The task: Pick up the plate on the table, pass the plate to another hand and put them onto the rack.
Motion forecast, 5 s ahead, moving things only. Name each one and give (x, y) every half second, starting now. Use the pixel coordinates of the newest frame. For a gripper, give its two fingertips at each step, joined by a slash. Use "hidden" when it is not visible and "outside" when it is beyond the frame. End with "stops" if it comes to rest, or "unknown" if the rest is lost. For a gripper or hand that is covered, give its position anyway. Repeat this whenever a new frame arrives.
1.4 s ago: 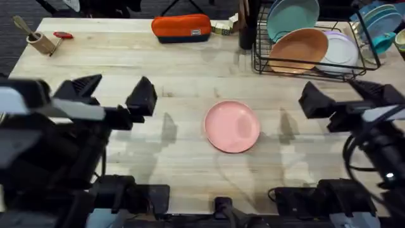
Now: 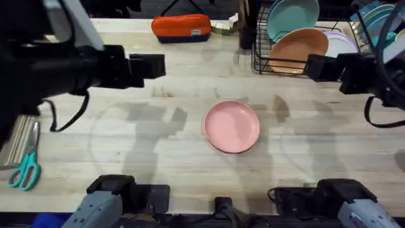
pink plate: (232, 127) (232, 127) (232, 127) (232, 127) (232, 127) (232, 127) (229, 126) (228, 127) (229, 128) (228, 114) (231, 103)
robot's left gripper: (119, 62)/(156, 63) (157, 79)/(187, 83) (186, 90)/(213, 99) (193, 101)/(217, 111) (195, 107)/(218, 117) (195, 107)/(219, 117) (196, 107)/(218, 119) (208, 111)/(211, 112) (212, 111)/(212, 111) (210, 94)/(210, 94) (211, 87)/(211, 87)
robot's right gripper: (313, 55)/(353, 55) (313, 56)/(353, 55) (313, 56)/(353, 55) (313, 56)/(353, 55) (313, 55)/(353, 55) (313, 55)/(353, 55) (313, 55)/(353, 55) (313, 55)/(353, 55) (312, 56)/(351, 56) (303, 61)/(338, 62) (299, 59)/(331, 64)

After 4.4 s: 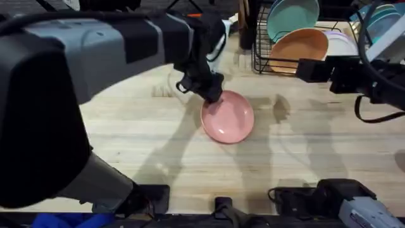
pink plate: (227, 117) (230, 105) (238, 92) (249, 75) (250, 75) (250, 74) (250, 74) (250, 74) (250, 74) (251, 75) (259, 75)
robot's left gripper: (210, 99)/(210, 99) (211, 88)/(211, 88) (216, 77)/(216, 77) (223, 66)/(223, 66) (223, 66)/(223, 66) (223, 65)/(223, 65) (223, 65)/(223, 65) (223, 65)/(223, 65) (224, 65)/(224, 65) (220, 67)/(227, 63) (213, 70)/(235, 58)
robot's right gripper: (303, 61)/(339, 62) (301, 59)/(334, 64) (286, 61)/(313, 66) (274, 66)/(297, 73) (275, 65)/(295, 72) (265, 64)/(282, 71) (266, 65)/(279, 71) (274, 61)/(285, 66) (277, 67)/(281, 69) (279, 67)/(279, 67) (288, 65)/(288, 65)

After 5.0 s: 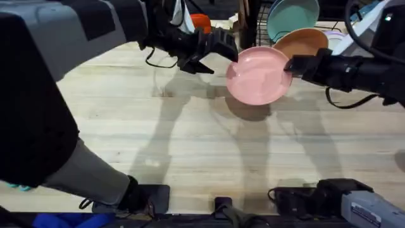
pink plate: (259, 75) (271, 67) (310, 27) (340, 0) (345, 0) (335, 0) (315, 1) (299, 20) (296, 30) (294, 37) (294, 37)
robot's left gripper: (213, 70)/(235, 58) (204, 56)/(224, 41) (171, 26)/(201, 14) (164, 29)/(194, 18) (163, 29)/(193, 18) (163, 29)/(193, 18) (162, 29)/(192, 18) (162, 32)/(192, 22) stops
robot's right gripper: (288, 65)/(288, 65) (302, 50)/(302, 50) outside outside outside outside outside outside (289, 10)/(289, 10) (287, 18)/(287, 18) (287, 18)/(287, 16)

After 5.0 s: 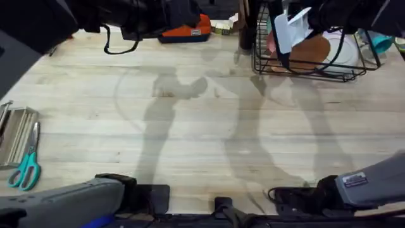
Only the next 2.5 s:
robot's right gripper: (287, 18)/(287, 16) (288, 14)/(287, 9) (291, 12)/(291, 7) (302, 4)/outside (304, 18)/outside (304, 14)/outside

